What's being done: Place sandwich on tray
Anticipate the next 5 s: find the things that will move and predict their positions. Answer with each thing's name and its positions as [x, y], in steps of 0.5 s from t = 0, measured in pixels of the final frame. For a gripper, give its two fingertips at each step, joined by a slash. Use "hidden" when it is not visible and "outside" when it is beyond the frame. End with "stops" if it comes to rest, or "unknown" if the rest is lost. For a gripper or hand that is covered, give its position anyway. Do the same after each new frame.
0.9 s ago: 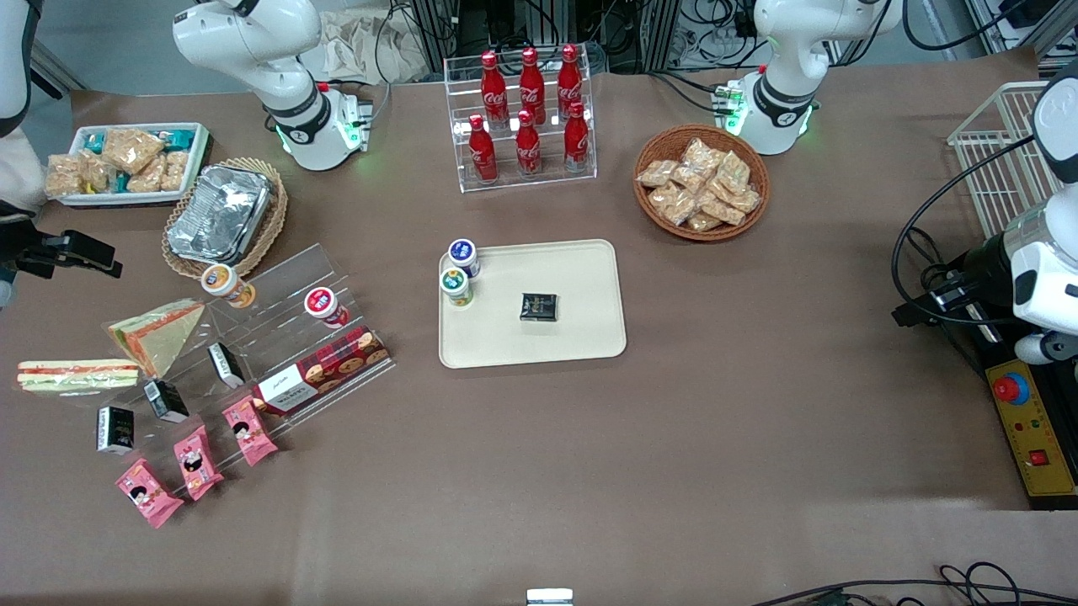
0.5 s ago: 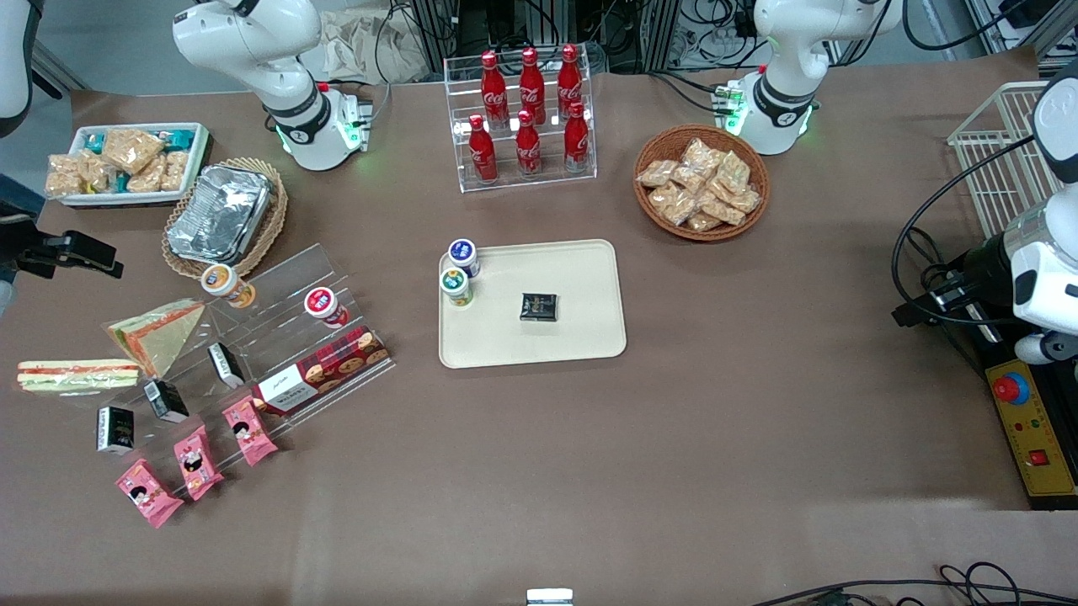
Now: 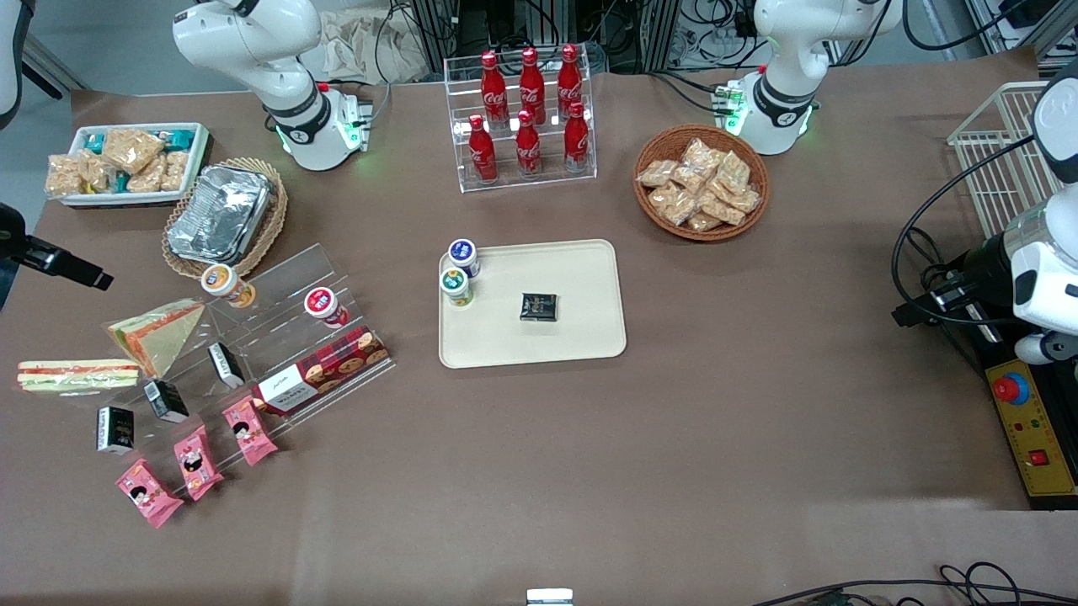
wrapped triangular sandwich: [78, 377] [78, 377] [78, 377] [78, 377] [78, 379] [62, 378] [37, 374] [55, 378] [167, 370] [291, 364] [401, 364]
left gripper: [104, 273]/[111, 283] [49, 303]/[49, 312] [42, 327]/[45, 369] [53, 345]/[52, 400] [67, 360]/[62, 408] outside outside [42, 369]/[61, 397] [145, 363]/[160, 388] [280, 361]/[287, 379] [401, 361]/[396, 373]

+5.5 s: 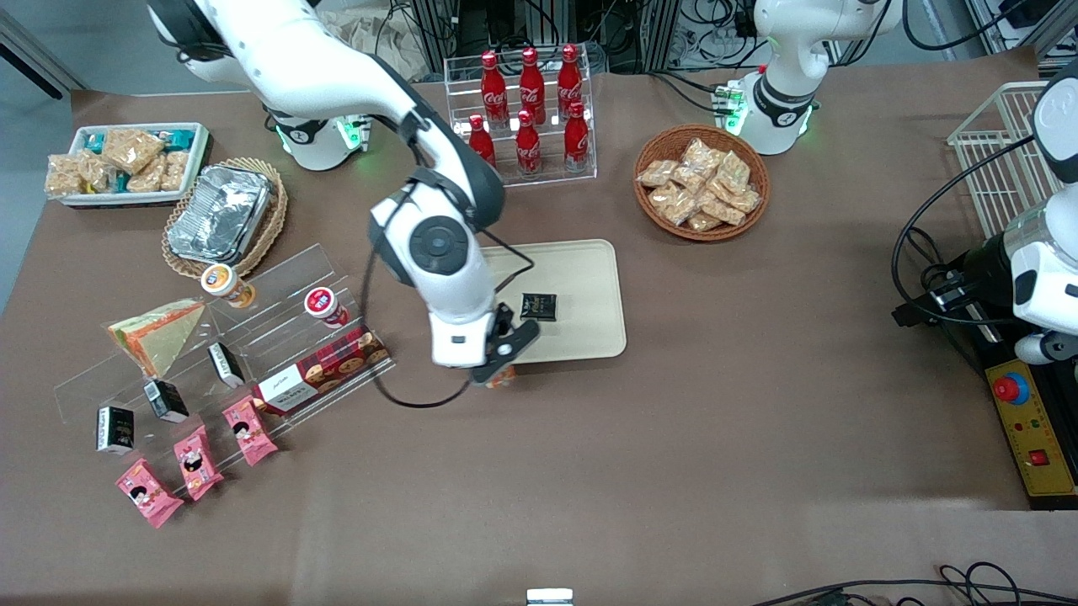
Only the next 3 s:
wrapped triangular sandwich: [502, 364] [510, 340] stops
left gripper: [510, 362]/[495, 369] [514, 333]/[507, 354] [512, 335]/[509, 356] [512, 329]/[510, 361] [512, 318]/[504, 357] [381, 325]/[361, 368] [303, 330]/[276, 375]

